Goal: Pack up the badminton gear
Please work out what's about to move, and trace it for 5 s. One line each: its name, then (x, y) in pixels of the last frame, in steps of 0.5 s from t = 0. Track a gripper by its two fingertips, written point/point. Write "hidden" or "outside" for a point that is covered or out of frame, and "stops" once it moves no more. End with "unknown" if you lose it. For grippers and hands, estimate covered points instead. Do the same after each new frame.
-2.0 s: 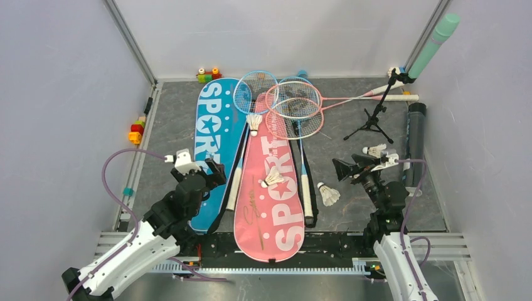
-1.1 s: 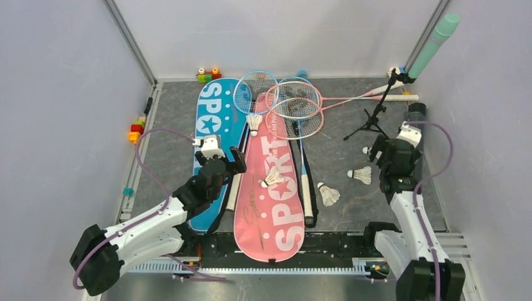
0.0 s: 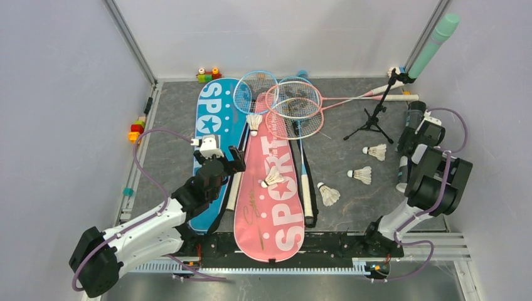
black shuttlecock tube: (410, 146) (416, 135) (456, 90) (445, 67) (405, 66) (316, 84) (290, 117) (280, 142) (274, 151) (272, 150) (267, 139)
round translucent tube lid: (418, 103) (428, 87) (490, 33) hidden hidden (291, 18) (264, 59) (249, 90) (242, 100) (256, 107) (293, 127)
robot's left gripper: (220, 154)/(242, 151) (219, 154)/(241, 151) (219, 154)/(240, 150) (222, 154)/(243, 152) (232, 156)/(252, 156) (239, 153)/(259, 154) (237, 154)/(256, 155) (254, 152)/(267, 151) (274, 147)/(283, 148) (283, 138)/(293, 145) (281, 123)/(288, 142)
robot's right gripper: (402, 149)/(420, 155) (407, 141)/(424, 147) (446, 108)/(470, 118) (448, 71)/(479, 74) (394, 86)/(417, 78) (309, 104)/(323, 96) (285, 130)/(300, 124) (277, 162)/(289, 153) (268, 167)/(280, 157) (273, 174)/(286, 159) (293, 174)/(308, 158)

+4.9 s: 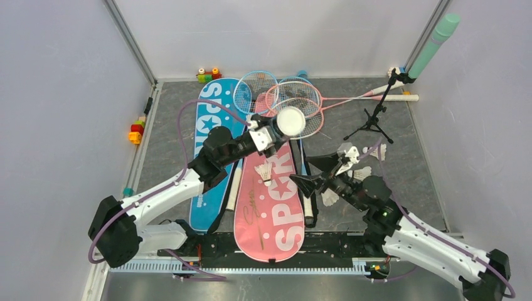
black shuttlecock tube: (266, 137) (270, 150) (270, 153) (270, 152) (275, 152) (272, 144) (260, 141) (240, 147) (220, 153) (212, 156) (215, 158)
round translucent tube lid: (291, 121) (301, 158) (301, 166) (301, 165) (309, 159) (323, 154) (332, 152) hidden hidden (333, 170) (333, 170)
robot's left gripper: (280, 119)/(289, 137) (281, 137)/(282, 157) (281, 141)/(281, 160) (279, 140)/(279, 159) (277, 136)/(278, 155) (266, 135)/(267, 154) (251, 104)/(266, 119) (216, 124)/(235, 132) (207, 142)/(225, 148) (210, 146)/(228, 152) (215, 148)/(232, 155)
robot's right gripper: (290, 175)/(304, 158) (306, 164)/(317, 152) (302, 164)/(307, 160) (308, 157)/(308, 157) (319, 153)/(319, 153) (331, 150)/(331, 150) (350, 161)/(350, 161) (342, 168)/(344, 168) (293, 167)/(312, 158) (253, 175)/(269, 162) (258, 168)/(265, 164)

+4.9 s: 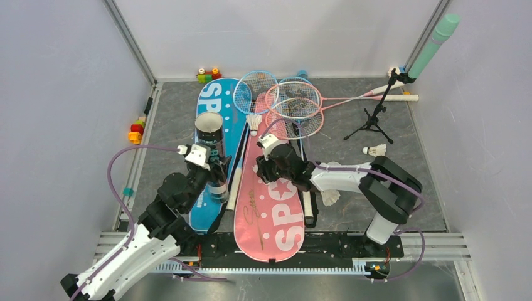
black shuttlecock tube: (214, 158) (221, 159) (227, 160) (227, 160) (227, 160) (228, 160) (225, 159) (225, 159) (227, 159) (235, 156) (244, 154)
white shuttlecock: (262, 172) (271, 131) (239, 103) (224, 109) (228, 123) (229, 123) (224, 122) (223, 121) (226, 122) (245, 130) (264, 139)
white shuttlecock: (328, 194) (328, 194) (328, 194) (328, 194) (328, 194) (328, 194) (328, 194) (328, 194) (327, 190) (319, 164) (311, 138)
robot's left gripper: (213, 148)/(231, 155) (222, 149)/(238, 157) (229, 150)/(244, 160) (229, 150)/(245, 160) (228, 150)/(244, 159) (229, 149)/(244, 158) (226, 148)/(242, 157) (227, 149)/(243, 157) (228, 149)/(243, 157) (228, 149)/(244, 157) (241, 150)/(253, 164)
robot's right gripper: (258, 172)/(265, 167) (265, 138)/(272, 130) (234, 111)/(239, 98) (220, 118)/(226, 106) (225, 135)/(238, 110) (260, 132)/(282, 113) (310, 179)/(333, 176) (313, 192)/(332, 191) (317, 198)/(333, 198) (325, 185)/(325, 185) (306, 141)/(306, 141)

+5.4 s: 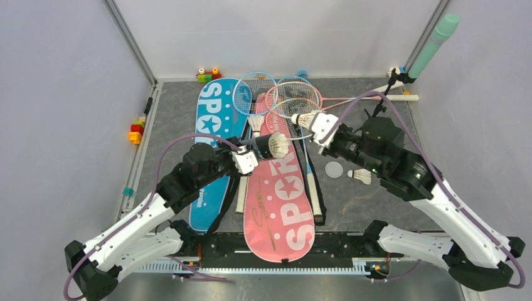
black shuttlecock tube: (249, 152) (248, 153) (249, 151) (250, 152) (250, 149) (237, 140) (217, 149) (218, 152) (220, 152) (234, 146) (256, 142)
white shuttlecock: (305, 120) (295, 137) (283, 142) hidden (277, 143) (259, 119) (205, 116) (206, 118) (208, 119) (236, 115) (280, 120)
white shuttlecock: (361, 175) (361, 175) (361, 175) (361, 175) (361, 175) (361, 175) (361, 175) (359, 174) (358, 169) (356, 145) (347, 122)
robot's left gripper: (242, 139)/(250, 157) (236, 140)/(243, 158) (242, 139)/(248, 157) (242, 142)/(247, 161) (243, 137)/(249, 155) (233, 122)/(248, 136) (218, 139)/(235, 145) (219, 142)/(236, 148) (222, 142)/(238, 149) (236, 139)/(251, 150) (255, 135)/(264, 152)
robot's right gripper: (309, 129)/(309, 129) (301, 147)/(301, 147) (283, 149)/(283, 149) (268, 156)/(268, 156) (280, 152)/(282, 131) (297, 143)/(315, 118) (350, 152)/(375, 153) (363, 168)/(378, 176) (362, 168)/(363, 169) (355, 134)/(355, 134) (351, 120)/(351, 120)

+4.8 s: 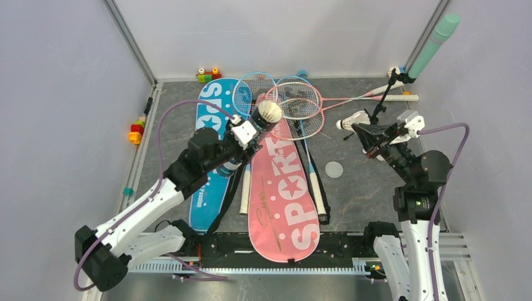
black shuttlecock tube: (249, 139) (264, 146) (269, 149) (265, 153) (265, 151) (260, 148) (245, 145) (229, 142) (221, 141) stops
white shuttlecock: (269, 111) (293, 130) hidden hidden hidden hidden hidden hidden hidden hidden hidden
white shuttlecock: (352, 122) (340, 121) (312, 132) hidden hidden (286, 134) (260, 124) (234, 113) (219, 107) stops
robot's left gripper: (250, 130)/(262, 145) (261, 142)/(267, 159) (269, 144)/(274, 161) (266, 150)/(270, 168) (262, 148)/(266, 165) (268, 139)/(274, 157) (264, 132)/(273, 149) (222, 121)/(241, 127) (215, 133)/(234, 138) stops
robot's right gripper: (354, 123)/(354, 123) (344, 123)/(344, 123) (314, 132)/(314, 132) (285, 143)/(285, 143) (283, 146)/(289, 139) (293, 145)/(310, 124) (295, 147)/(312, 123) (334, 135)/(361, 131) (381, 150)/(402, 160) (376, 151)/(390, 159) (376, 149)/(377, 150)

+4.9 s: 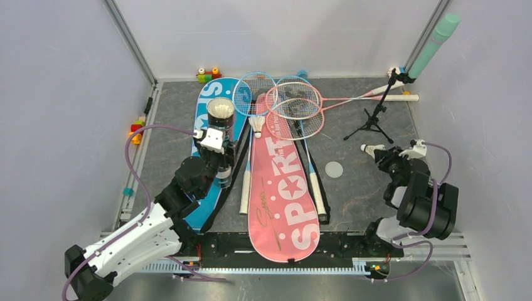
black shuttlecock tube: (222, 143) (229, 144) (248, 141) (255, 142) (257, 147) (258, 151) (258, 155) (264, 154) (268, 152) stops
white shuttlecock: (220, 108) (233, 111) (272, 120) (292, 136) (300, 148) hidden hidden hidden hidden hidden hidden
white shuttlecock: (373, 150) (368, 144) (348, 142) (333, 148) (323, 156) (318, 162) (315, 167) (325, 152) (330, 141) hidden hidden
robot's left gripper: (217, 134)/(236, 139) (222, 135)/(240, 142) (242, 132)/(255, 145) (253, 127)/(260, 143) (259, 136)/(263, 153) (268, 144)/(270, 161) (267, 143)/(269, 160) (266, 143)/(269, 160) (275, 143)/(280, 161) (280, 139)/(288, 157) (275, 141)/(283, 159)
robot's right gripper: (375, 150)/(379, 151) (373, 145)/(373, 145) (353, 141)/(353, 141) (339, 154)/(339, 154) (334, 161)/(334, 161) (316, 167)/(316, 167) (320, 157)/(320, 157) (330, 150)/(330, 150) (332, 128)/(332, 128) (313, 139)/(313, 139) (299, 128)/(299, 128)

